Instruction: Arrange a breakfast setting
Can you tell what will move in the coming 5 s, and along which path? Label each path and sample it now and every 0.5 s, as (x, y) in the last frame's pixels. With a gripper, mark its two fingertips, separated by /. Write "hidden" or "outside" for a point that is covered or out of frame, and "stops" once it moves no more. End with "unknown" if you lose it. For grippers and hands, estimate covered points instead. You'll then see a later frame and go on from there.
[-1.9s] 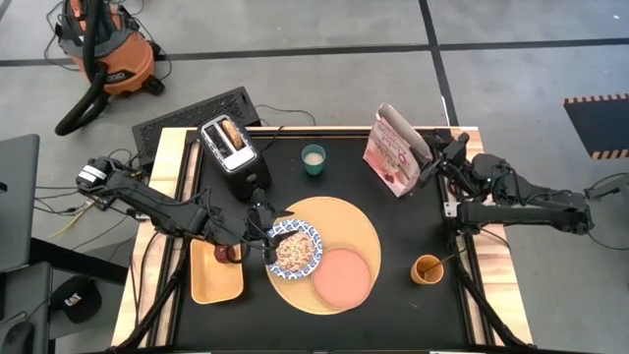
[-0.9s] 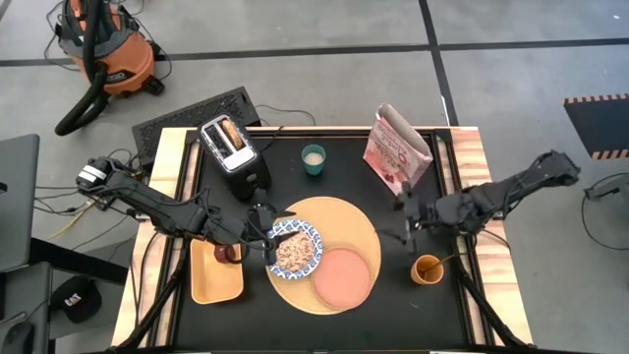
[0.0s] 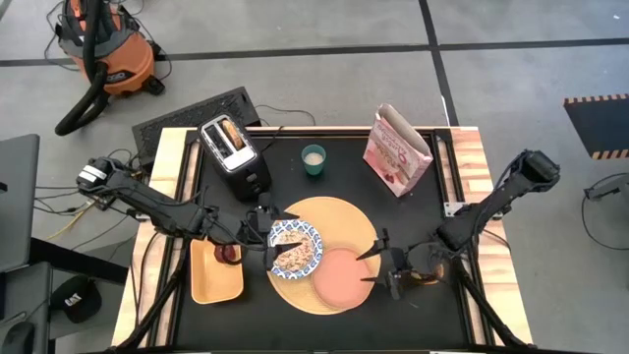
left gripper: (300, 216)/(302, 243) (296, 218)/(299, 243) (277, 190)/(283, 212) (250, 144)/(258, 161) (244, 131)/(249, 147) (236, 131)/(239, 147) (234, 131)/(236, 147) (234, 131)/(234, 146) (234, 130)/(234, 145) (237, 129)/(233, 143) (239, 129)/(233, 143)

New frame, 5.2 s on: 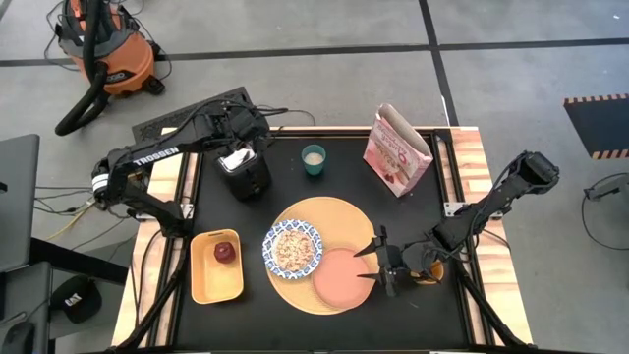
bagel half: hidden hidden hidden hidden hidden (264, 142) (306, 206) (334, 252) (343, 270) (347, 278) (344, 280)
left gripper: (240, 129)/(233, 143) (239, 130)/(231, 142) (237, 131)/(230, 139) (237, 131)/(231, 136) (245, 124)/(240, 128) (265, 144)/(260, 149) (302, 208)/(300, 213) (326, 252)/(326, 257) (338, 267)/(337, 274) (342, 273)/(340, 281) (340, 270)/(335, 285)
right gripper: (353, 256)/(357, 276) (353, 256)/(357, 276) (353, 256)/(357, 276) (353, 256)/(357, 276) (353, 256)/(357, 276) (354, 258)/(358, 279) (357, 264)/(362, 285) (362, 270)/(368, 291) stops

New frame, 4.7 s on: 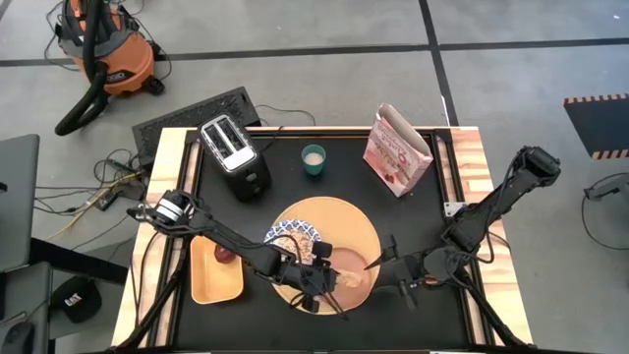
left gripper: (341, 272)/(338, 281) (339, 269)/(333, 286) (330, 266)/(324, 285) (295, 257)/(287, 278) (250, 242)/(237, 264) (235, 238)/(217, 256) (237, 241)/(217, 259) stops

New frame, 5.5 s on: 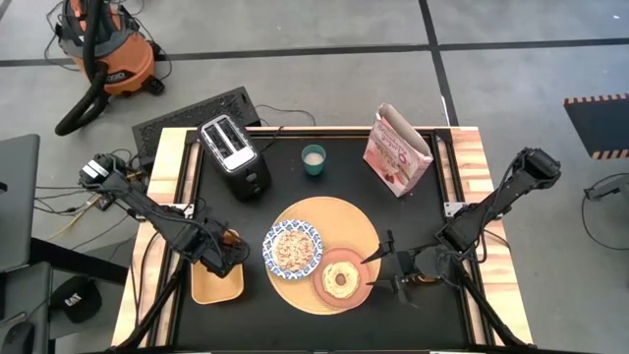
red apple: hidden (229, 247) (230, 247) (234, 244) (284, 247) (305, 249) (307, 248) (310, 248) (311, 246) (316, 241) (333, 225)
left gripper: (235, 245)/(216, 259) (239, 240)/(221, 255) (240, 240)/(222, 255) (243, 236)/(227, 253) (286, 237)/(280, 258) (305, 238)/(303, 260) (307, 237)/(306, 260) (310, 236)/(309, 260) (309, 234)/(310, 259) (307, 230)/(312, 258) (304, 231)/(308, 257)
right gripper: (360, 263)/(366, 284) (360, 263)/(366, 284) (360, 263)/(366, 284) (360, 263)/(366, 284) (353, 251)/(356, 275) (341, 243)/(344, 269) (327, 239)/(330, 264) (313, 234)/(316, 260) (312, 235)/(315, 258) (317, 230)/(319, 252) (335, 215)/(333, 235)

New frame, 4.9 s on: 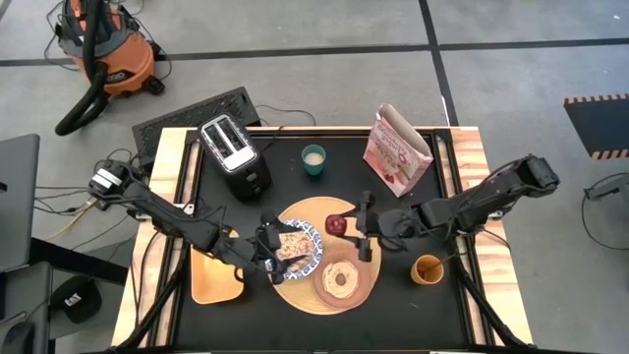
right gripper: (337, 215)/(335, 235) (328, 215)/(325, 233) (336, 213)/(333, 233) (339, 212)/(337, 231) (337, 215)/(335, 233) (345, 212)/(342, 233) (352, 209)/(349, 232) (371, 218)/(369, 242) (410, 234)/(411, 257) (439, 246)/(443, 266) (441, 250)/(445, 267)

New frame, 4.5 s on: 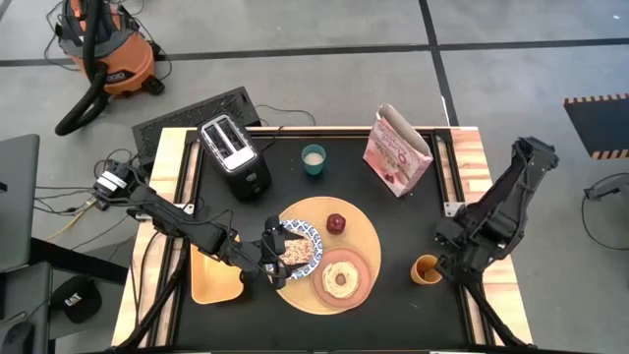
gold spoon: (442, 262) (442, 262) (442, 262) (442, 261) (442, 254) (442, 248) (404, 239) (369, 231) (350, 232) (343, 235) (342, 234)
left gripper: (306, 236)/(309, 263) (306, 236)/(309, 263) (306, 236)/(309, 263) (305, 236)/(309, 262) (305, 235)/(309, 262) (305, 235)/(309, 262) (308, 230)/(314, 256) (312, 225)/(317, 251) (315, 222)/(320, 250) (320, 223)/(325, 249) (319, 230)/(322, 240)
right gripper: (439, 246)/(443, 266) (441, 250)/(445, 267) (444, 254)/(447, 265) (447, 255)/(449, 259) (448, 250)/(449, 254) (448, 244)/(449, 248) (414, 236)/(414, 240) (381, 229)/(381, 233) (359, 230)/(359, 234) (352, 233)/(352, 237) (352, 232)/(352, 237)

